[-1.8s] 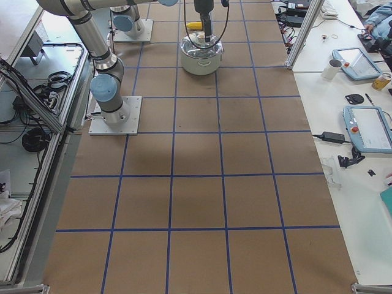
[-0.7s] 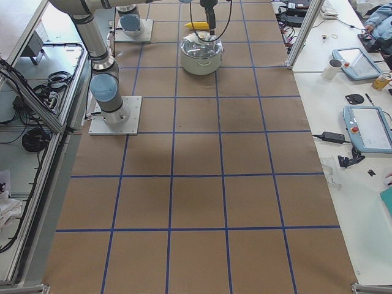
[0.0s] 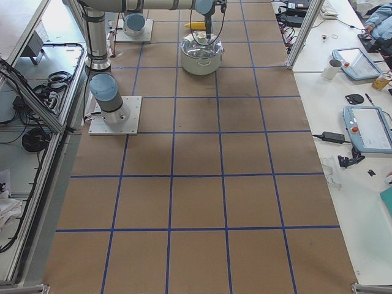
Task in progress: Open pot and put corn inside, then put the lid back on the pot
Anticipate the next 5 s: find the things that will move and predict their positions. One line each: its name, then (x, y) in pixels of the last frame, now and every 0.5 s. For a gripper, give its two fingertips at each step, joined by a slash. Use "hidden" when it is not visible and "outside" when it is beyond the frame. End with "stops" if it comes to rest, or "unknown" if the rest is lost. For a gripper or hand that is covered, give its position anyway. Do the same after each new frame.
glass pot lid: (202, 45) (202, 45) (202, 45) (202, 45) (203, 43) (212, 48) (222, 56) (221, 65) (221, 75) (221, 80) (221, 80)
yellow corn cob: (197, 26) (197, 26) (197, 26) (197, 26) (197, 26) hidden hidden hidden hidden (203, 26) (202, 38)
black robot gripper: (208, 39)/(208, 34) (206, 40)/(206, 36) (205, 42)/(204, 38) (203, 44)/(203, 40) (204, 40)/(204, 37) (214, 45)/(214, 42) (225, 52)/(225, 49) (226, 62)/(225, 58) (226, 71)/(225, 67) (226, 77)/(225, 73) (226, 77)/(225, 73)

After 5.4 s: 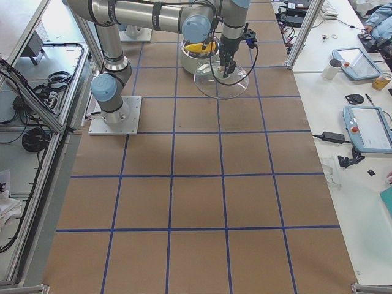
glass pot lid: (221, 80) (220, 72) (219, 63) (215, 51) (209, 37) (207, 39) (204, 41) (203, 42) stops
black robot gripper: (226, 77)/(225, 73) (225, 68)/(224, 65) (223, 60)/(222, 56) (219, 48)/(218, 45) (212, 34)/(212, 32) (209, 36)/(209, 34) (207, 38)/(207, 36) (205, 40)/(205, 37) stops

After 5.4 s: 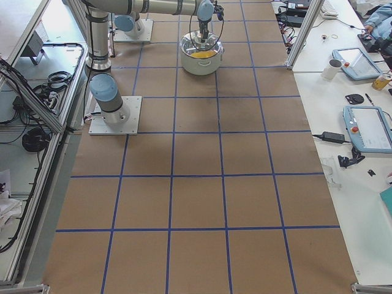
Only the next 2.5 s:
black robot gripper: (203, 42)/(203, 39) (205, 39)/(205, 35) (207, 36)/(207, 32) (209, 34)/(209, 29) (213, 31)/(212, 28) (217, 29)/(216, 26)

